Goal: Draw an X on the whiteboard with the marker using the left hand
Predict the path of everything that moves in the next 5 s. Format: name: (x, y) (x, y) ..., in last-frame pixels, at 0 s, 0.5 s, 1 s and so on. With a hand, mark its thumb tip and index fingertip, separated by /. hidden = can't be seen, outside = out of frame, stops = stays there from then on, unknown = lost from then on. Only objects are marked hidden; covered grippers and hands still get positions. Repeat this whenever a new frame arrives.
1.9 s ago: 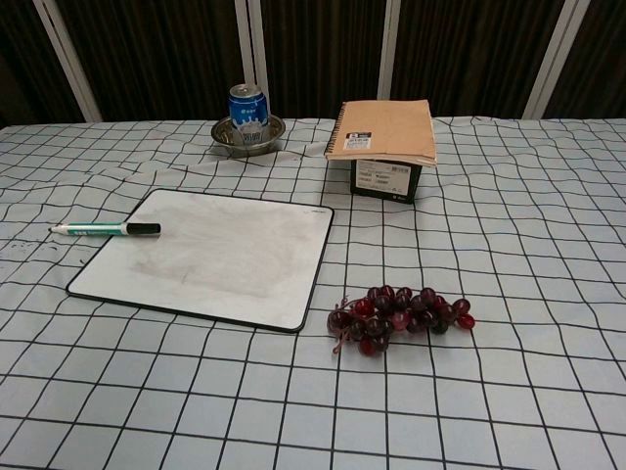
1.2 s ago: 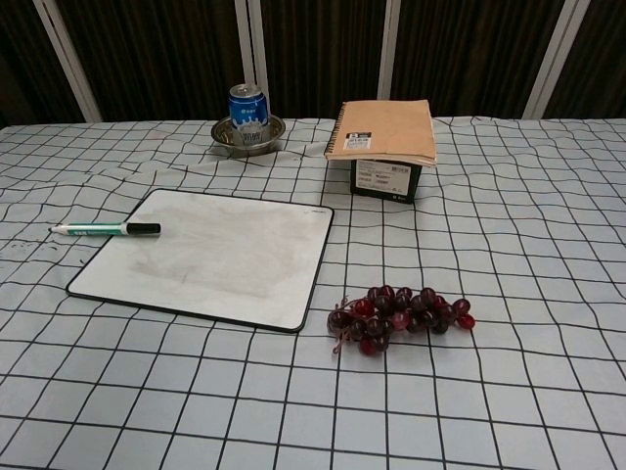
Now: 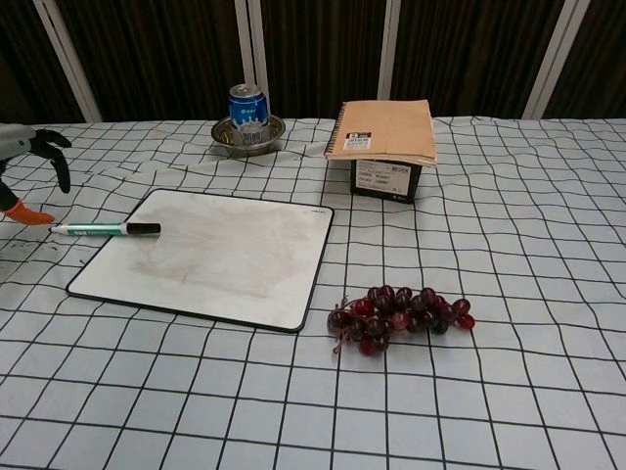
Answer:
green and white marker with black cap: (106, 229) (106, 229) (106, 229) (115, 219) (161, 181) (246, 165) (262, 187) (263, 195) (254, 197) (218, 169) (204, 145)
left hand: (53, 218)/(66, 191) (99, 232)/(111, 211) (117, 238)/(126, 220) (126, 227)/(131, 210) (171, 186)/(171, 167) (255, 164)/(246, 140) (271, 188)/(261, 164) (272, 195)/(263, 172) (264, 198)/(257, 177) (228, 169)/(220, 149) (214, 144)/(204, 123)

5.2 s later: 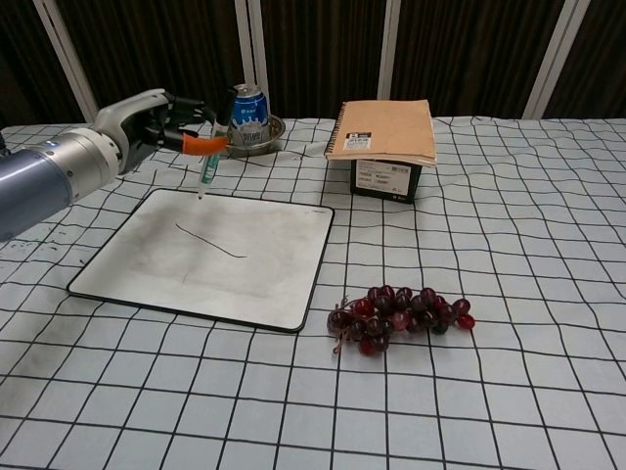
green and white marker with black cap: (217, 143) (254, 175) (264, 177) (260, 181) (229, 192) (178, 196) (201, 158) (250, 174) (271, 187) (271, 185) (255, 139)
left hand: (226, 141)/(215, 120) (264, 174)/(253, 155) (275, 176)/(265, 158) (271, 178)/(262, 161) (241, 190)/(233, 173) (192, 193)/(183, 176) (214, 154)/(202, 135) (263, 171)/(252, 153) (284, 184)/(274, 167) (284, 182)/(274, 166) (267, 138)/(258, 119)

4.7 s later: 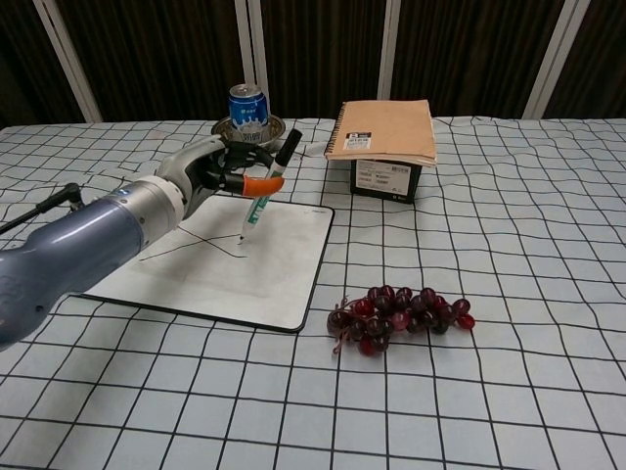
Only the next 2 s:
green and white marker with black cap: (269, 184) (246, 110) (133, 181) (74, 225) (94, 234)
left hand: (283, 181)/(273, 164) (257, 110)/(247, 88) (142, 192)/(146, 174) (83, 238)/(83, 216) (64, 235)/(90, 149)

